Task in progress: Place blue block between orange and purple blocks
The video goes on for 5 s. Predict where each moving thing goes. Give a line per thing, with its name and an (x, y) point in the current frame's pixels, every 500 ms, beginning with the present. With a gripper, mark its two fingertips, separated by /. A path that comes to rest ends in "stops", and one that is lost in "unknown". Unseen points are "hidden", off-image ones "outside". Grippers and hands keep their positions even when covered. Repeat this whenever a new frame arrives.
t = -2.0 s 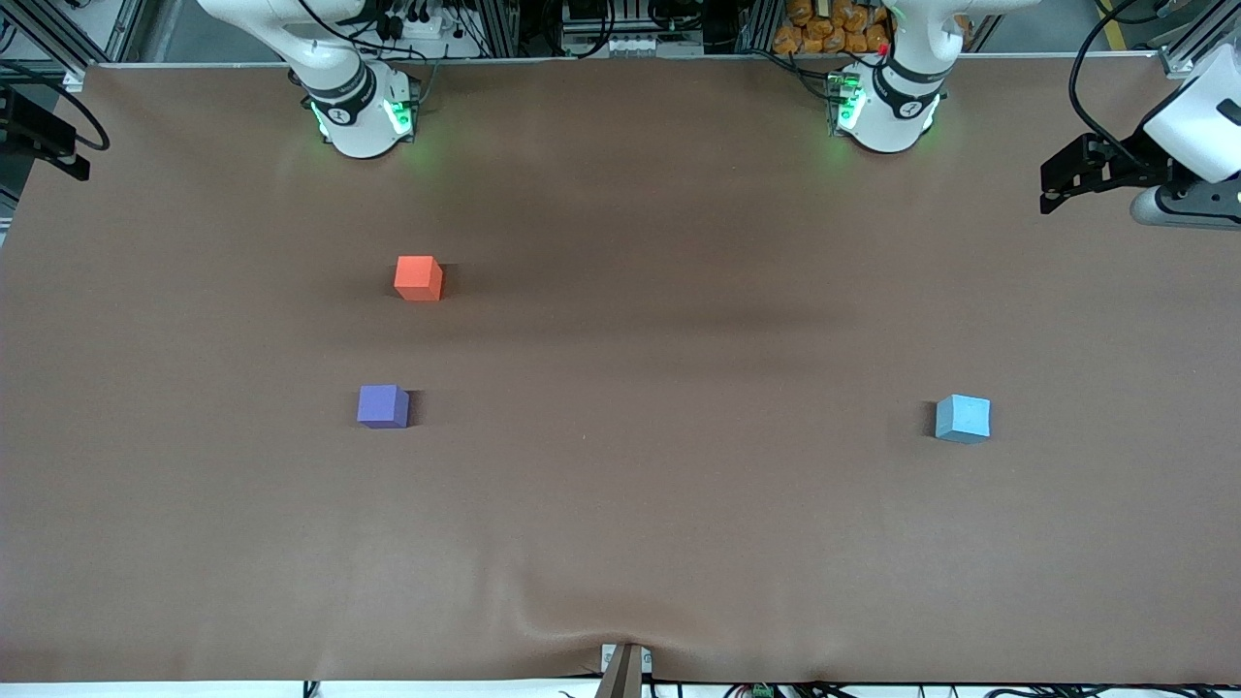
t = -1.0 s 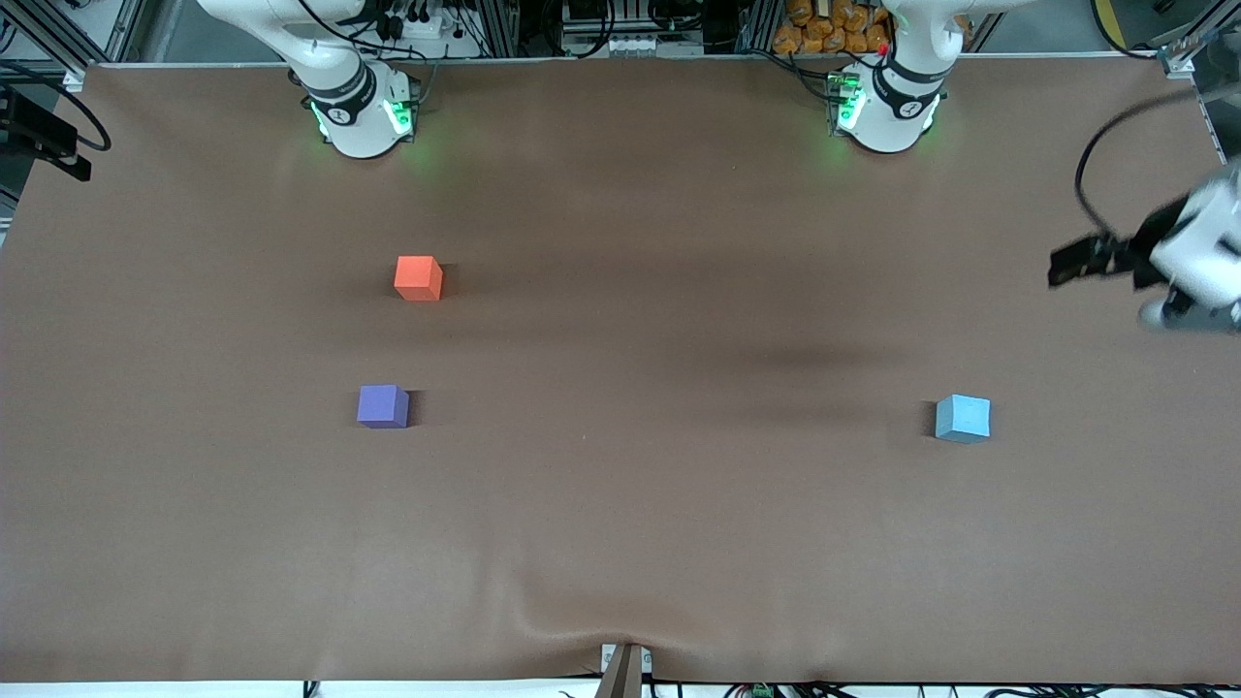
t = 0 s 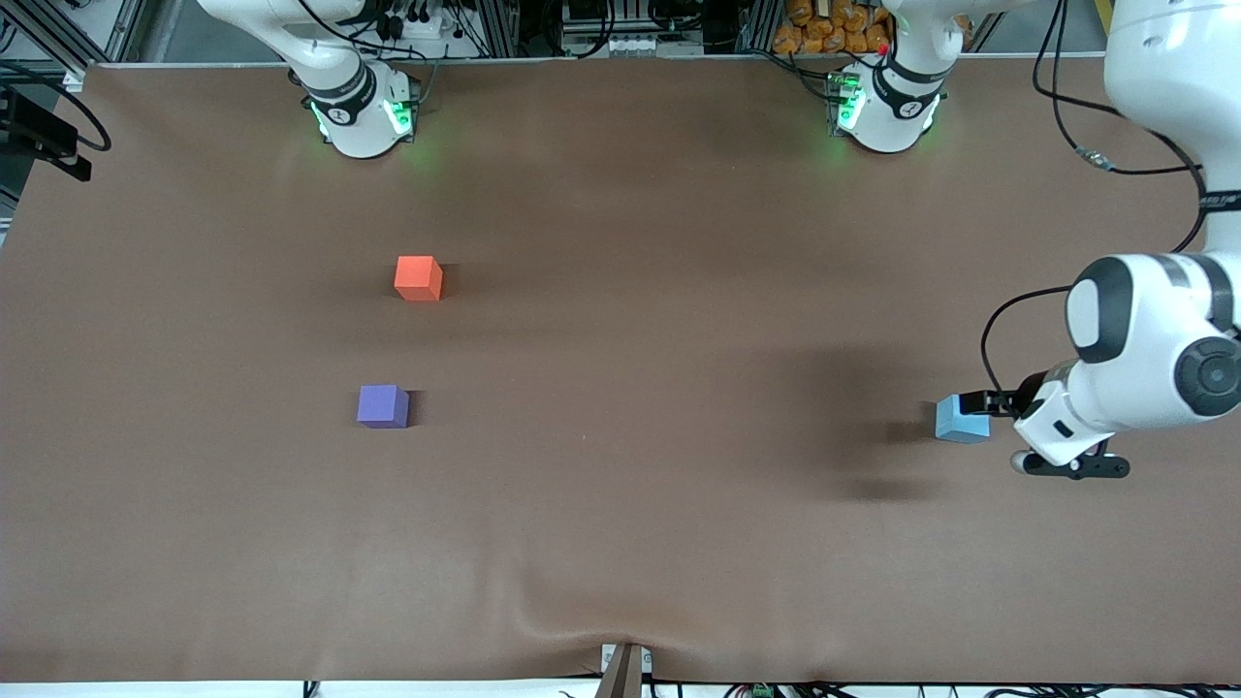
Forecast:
light blue block: (964, 419) (964, 419) (964, 419) (964, 419) (965, 417) (968, 413) hidden (615, 302) (615, 302) hidden hidden
robot's left gripper: (965, 410)/(1024, 411) (942, 419)/(996, 420) (950, 418)/(1005, 420) (938, 422)/(990, 423) (933, 421)/(969, 423) (942, 407)/(976, 409) (779, 344)/(815, 342) (630, 289)/(661, 285) (594, 301)/(622, 298) (582, 311)/(632, 303) (668, 329)/(731, 313)
robot's right gripper: outside/(86, 173) outside/(86, 173) outside/(86, 173) outside/(86, 173) outside/(86, 173) outside/(87, 173) outside/(88, 173) outside/(88, 173) outside/(91, 174) (52, 216)/(134, 205) (182, 292)/(248, 276)

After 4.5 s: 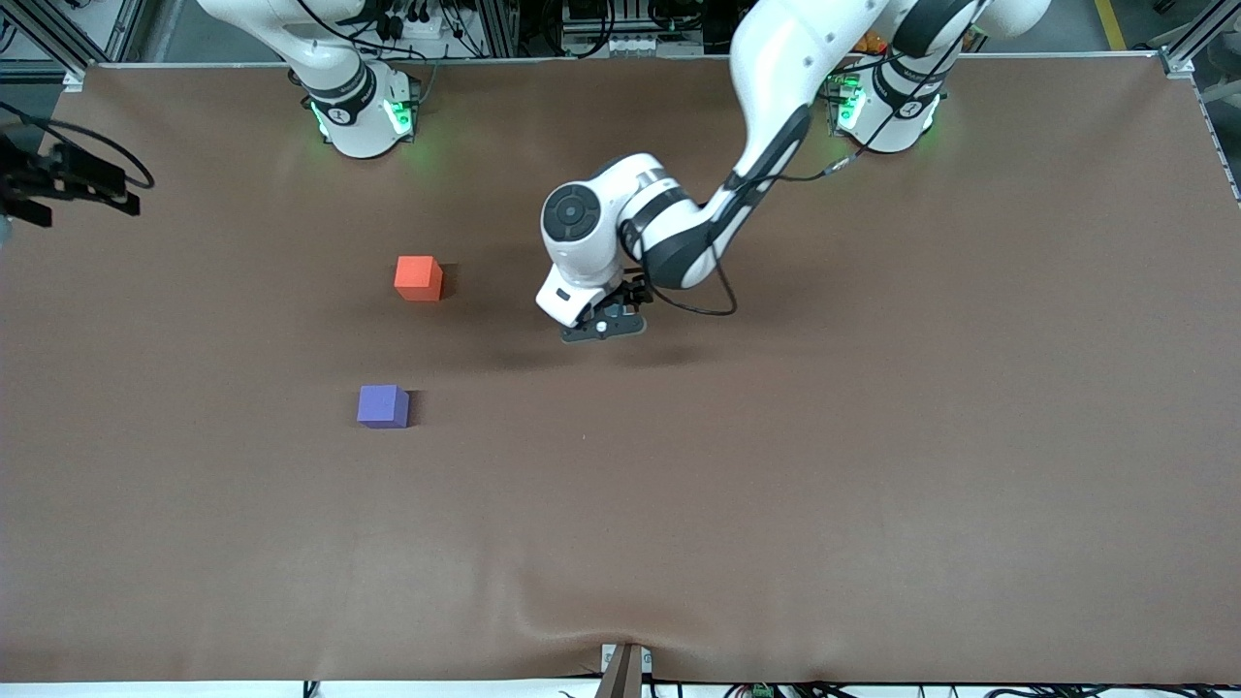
light blue block: hidden hidden hidden (609, 301) (609, 301) (609, 301) (597, 307) (500, 334) (384, 339) (394, 339) (399, 341)
robot's left gripper: (582, 311)/(633, 304) (674, 331)/(737, 314) (871, 366)/(940, 350) (962, 322)/(1037, 313) (1068, 247)/(1151, 245) (1065, 206)/(1153, 210) (1073, 201)/(1161, 206) (1034, 235)/(1116, 242) (1027, 264)/(1107, 271) (1013, 264)/(1095, 273) (1030, 245)/(1114, 252)
robot's right gripper: (54, 218)/(136, 207) (186, 293)/(252, 276) (359, 290)/(423, 284) (515, 292)/(572, 287) (574, 312)/(626, 308) (579, 309)/(628, 305) (595, 303)/(625, 300) (477, 321)/(510, 321) (369, 333)/(397, 333) (381, 331)/(408, 332) (384, 337)/(411, 338)

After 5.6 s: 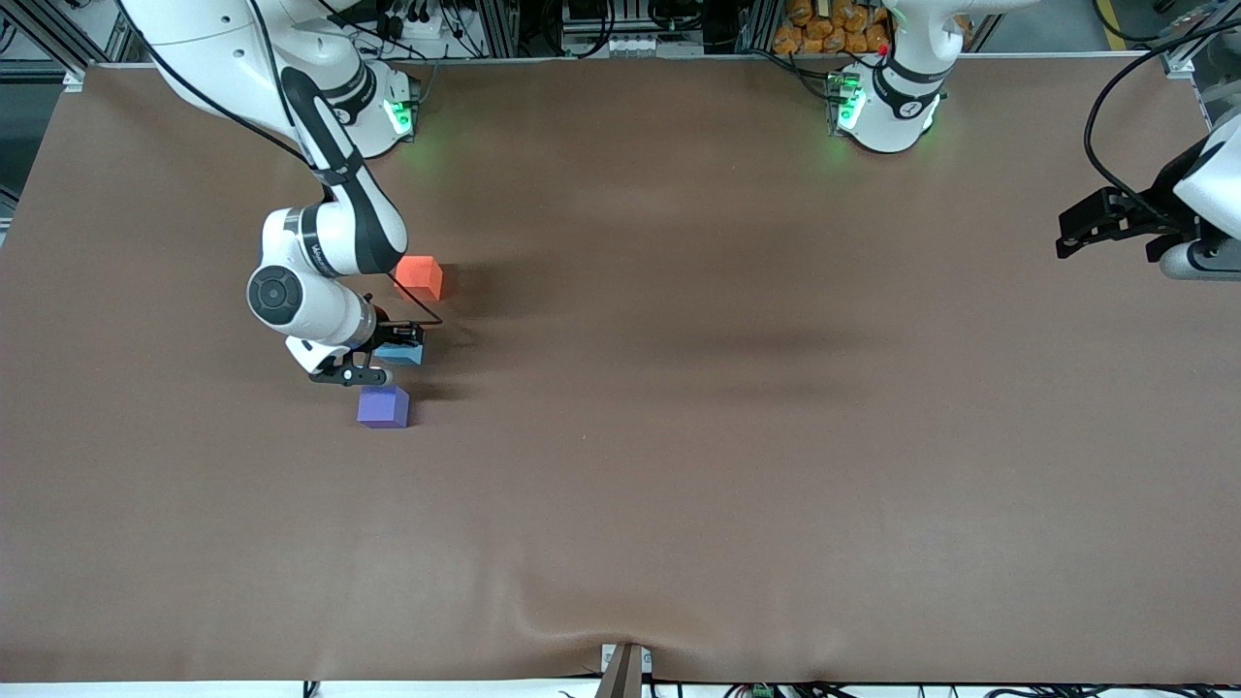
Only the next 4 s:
robot's right gripper: (386, 341)/(412, 341) (370, 335)/(419, 336) (282, 343)/(344, 341) (174, 328)/(241, 327) (88, 246)/(172, 246) (96, 225)/(180, 222) (44, 224)/(136, 212) (49, 218)/(140, 204) unknown

